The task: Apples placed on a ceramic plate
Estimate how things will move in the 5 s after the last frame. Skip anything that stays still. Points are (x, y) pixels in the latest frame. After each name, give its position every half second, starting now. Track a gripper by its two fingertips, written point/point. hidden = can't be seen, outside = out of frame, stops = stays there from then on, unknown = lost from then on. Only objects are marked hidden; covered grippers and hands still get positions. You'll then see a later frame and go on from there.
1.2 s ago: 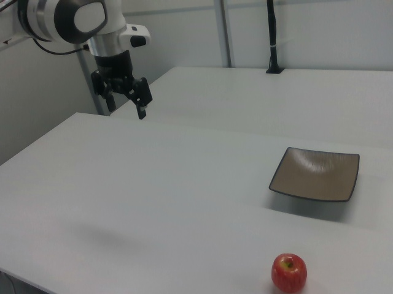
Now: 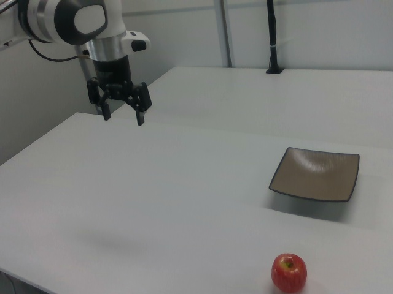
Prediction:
red apple: (289, 273) (289, 273) (289, 273) (289, 273) (289, 273) (289, 273) (288, 273) (287, 272) (283, 267) (270, 241) (240, 176)
gripper: (141, 124)/(110, 119) (173, 127)/(141, 124) (228, 156)/(192, 149) (265, 204)/(228, 195) (286, 238)/(247, 229) (303, 253)/(265, 247) (310, 271)/(272, 267) (307, 278)/(269, 274) (303, 280)/(273, 278) (290, 252)/(260, 249) (256, 185)/(226, 179)

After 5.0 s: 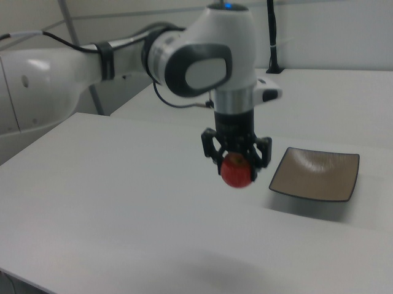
red apple: (237, 170) (249, 154) (267, 148) (295, 159) (317, 168) (315, 169) stops
gripper: (253, 179)/(224, 174) (245, 162)/(216, 157) (289, 150)/(262, 149) (323, 163)/(298, 164) (331, 175)/(308, 175) (324, 176)/(300, 175) (326, 169)/(298, 167) (315, 140)/(284, 137) (251, 120)/(222, 110) (165, 109)/(141, 95) (138, 115)/(115, 106)

